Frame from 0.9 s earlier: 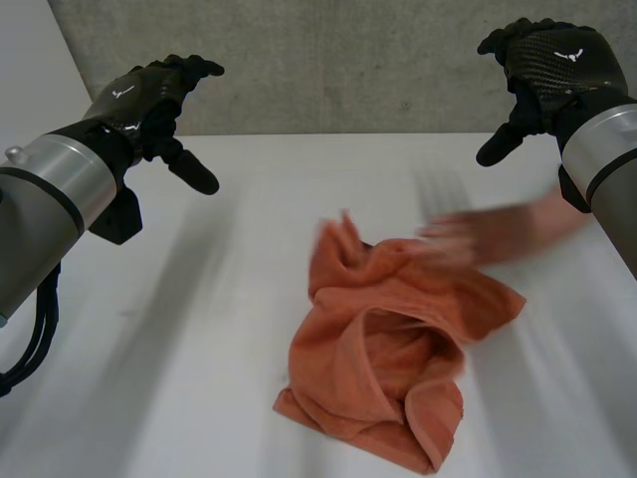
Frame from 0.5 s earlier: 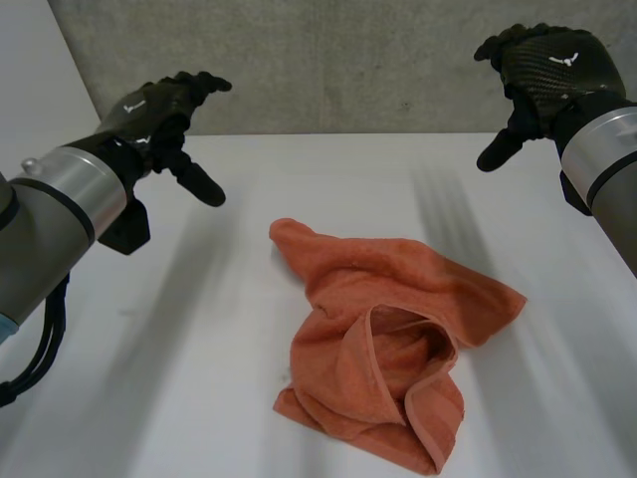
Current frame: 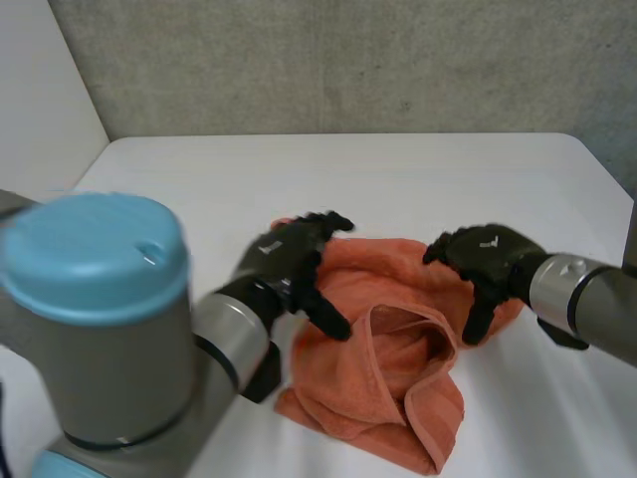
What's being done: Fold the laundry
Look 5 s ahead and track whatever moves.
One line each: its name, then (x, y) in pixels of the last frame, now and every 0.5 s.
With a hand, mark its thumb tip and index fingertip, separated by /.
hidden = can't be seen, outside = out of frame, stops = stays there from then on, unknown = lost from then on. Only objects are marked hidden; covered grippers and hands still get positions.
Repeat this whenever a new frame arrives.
orange towel: (386, 341) (385, 341) (370, 315) (320, 178) (300, 165) (336, 210) (390, 213) (400, 198) (343, 158) (285, 118) (296, 173)
left robot hand: (344, 334)/(351, 227) (366, 338)/(367, 258) (328, 281)/(330, 239) (277, 155)/(284, 126) (270, 211)/(289, 153) (249, 276)/(269, 214) (209, 259)/(217, 218) (176, 232)/(178, 204) (156, 190)/(159, 162) (135, 148)/(139, 120) (136, 200)/(142, 171)
right robot hand: (470, 340)/(426, 260) (463, 308)/(446, 273) (457, 245)/(451, 230) (466, 116)/(464, 97) (464, 114)/(462, 95) (485, 137)/(485, 119) (533, 105)/(534, 88) (550, 93)/(552, 75) (523, 110)/(521, 92) (495, 127)/(490, 108) (487, 218)/(480, 181)

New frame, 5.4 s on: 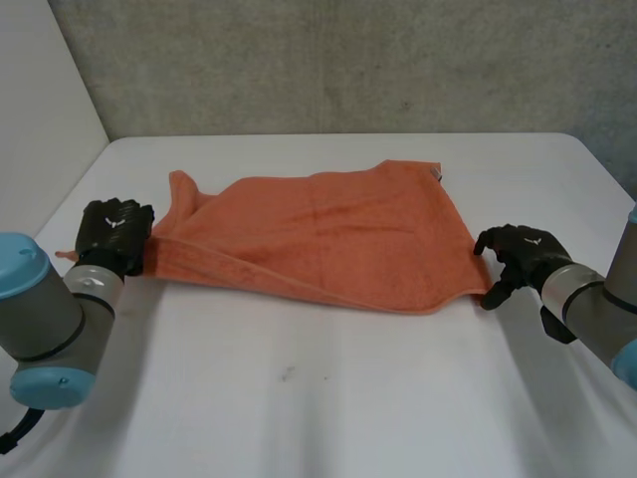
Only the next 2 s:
orange towel: (318, 237) (320, 238) (322, 238) (329, 243) (356, 261)
left robot hand: (141, 261)/(149, 231) (139, 269)/(147, 241) (136, 277)/(145, 251) (124, 281)/(133, 257) (74, 269)/(84, 247)
right robot hand: (485, 305)/(477, 251) (506, 284)/(500, 244) (527, 264)/(523, 237) (559, 245)/(557, 229) (635, 231)/(635, 211)

